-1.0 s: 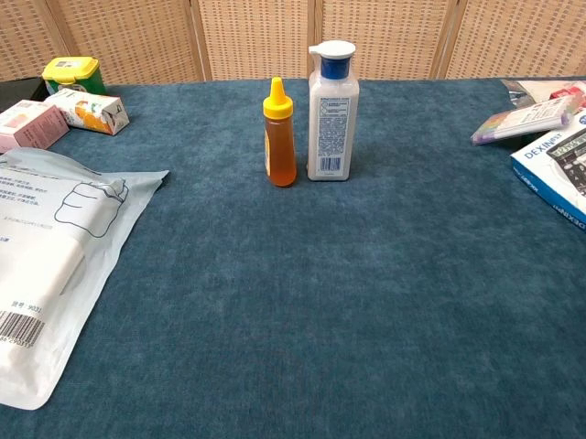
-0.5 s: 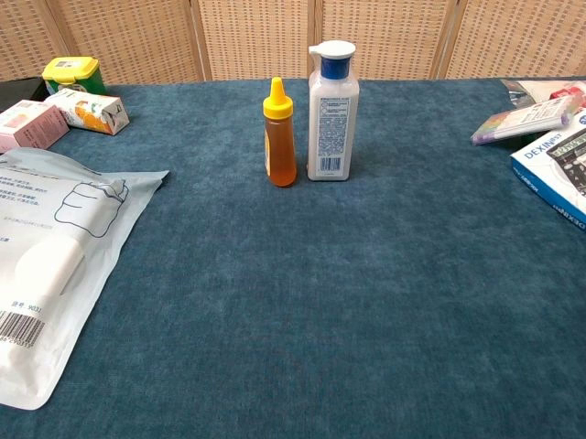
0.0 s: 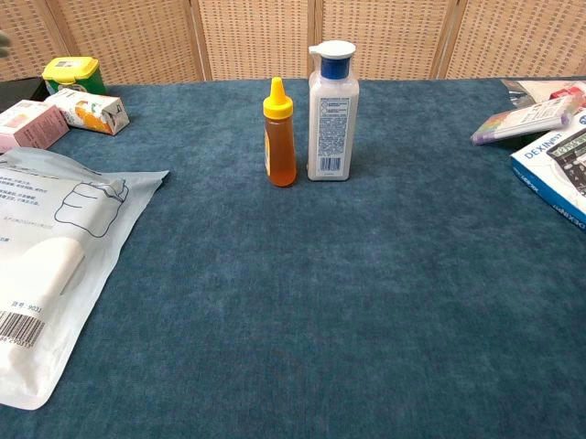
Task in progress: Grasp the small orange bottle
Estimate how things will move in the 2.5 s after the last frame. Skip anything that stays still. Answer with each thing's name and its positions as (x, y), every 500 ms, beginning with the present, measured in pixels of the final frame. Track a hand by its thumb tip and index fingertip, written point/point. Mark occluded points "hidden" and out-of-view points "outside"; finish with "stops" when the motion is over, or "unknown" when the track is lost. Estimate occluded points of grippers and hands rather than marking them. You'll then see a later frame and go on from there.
small orange bottle with yellow cap: (279, 136) (279, 136) (279, 136) (279, 136) (281, 136) (226, 106)
five-fingered robot hand: outside (133, 132)/(149, 49) (228, 135)/(231, 70) (278, 154)/(277, 97) (304, 142)/(309, 116) (260, 80)/(260, 83)

